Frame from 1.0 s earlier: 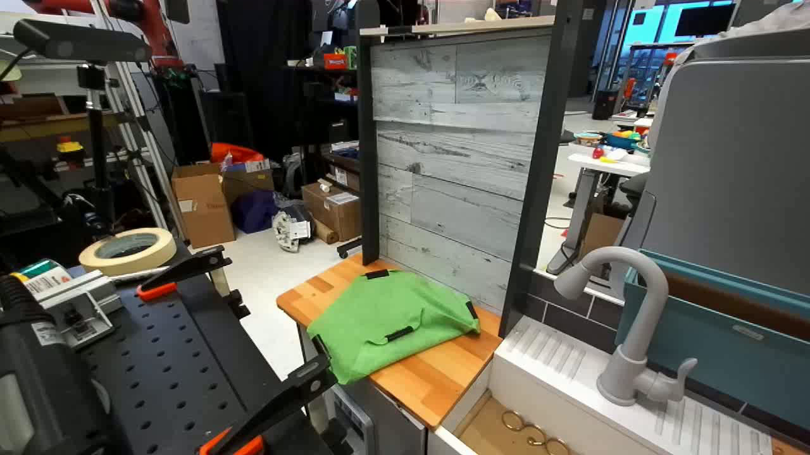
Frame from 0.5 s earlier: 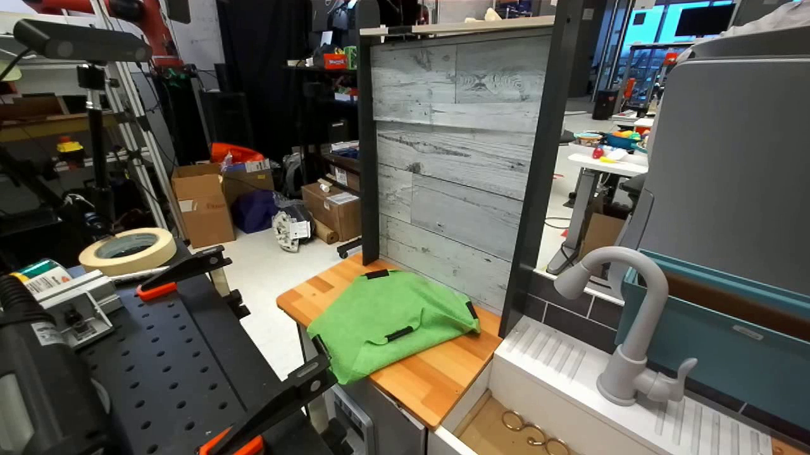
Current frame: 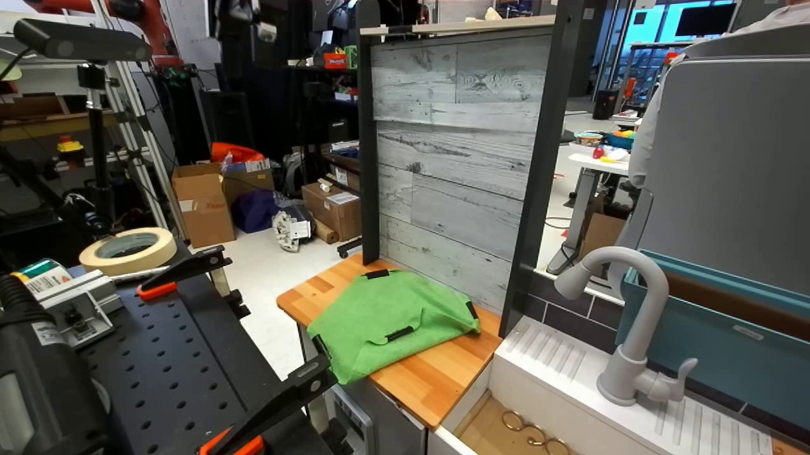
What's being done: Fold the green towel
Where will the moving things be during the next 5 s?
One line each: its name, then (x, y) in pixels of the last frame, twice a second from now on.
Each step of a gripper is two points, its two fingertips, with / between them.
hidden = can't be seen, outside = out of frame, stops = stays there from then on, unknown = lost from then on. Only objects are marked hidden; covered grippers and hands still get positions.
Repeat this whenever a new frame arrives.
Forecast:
gripper: (267, 67)/(237, 77) (321, 175)/(304, 163) (353, 241)/(337, 225) (354, 275)/(337, 260) (355, 275)/(338, 260) (371, 275)/(357, 259) (374, 279)/(361, 260) (368, 272)/(352, 252) (370, 282)/(354, 260) (372, 285)/(357, 265) (370, 285)/(361, 274)

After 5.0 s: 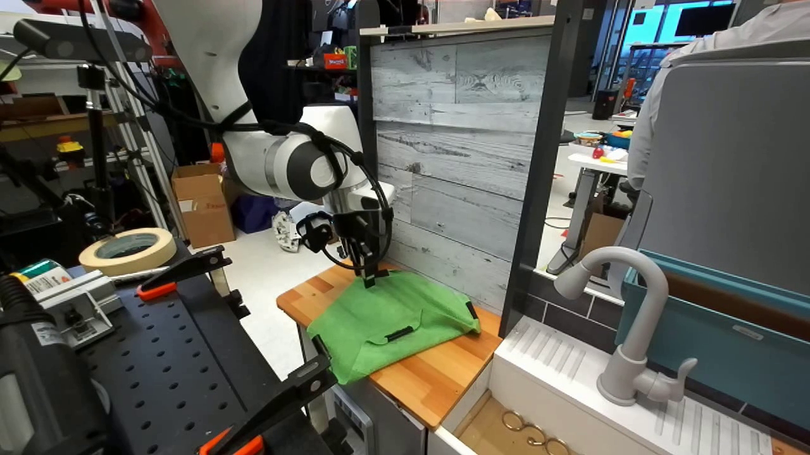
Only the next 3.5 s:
gripper: (370, 285)/(361, 274) (369, 285)/(356, 270) (367, 278)/(362, 273) (371, 283)/(369, 281) (382, 282)/(380, 280) (379, 306)/(377, 303) (376, 326)/(374, 322) (380, 331)/(372, 315)

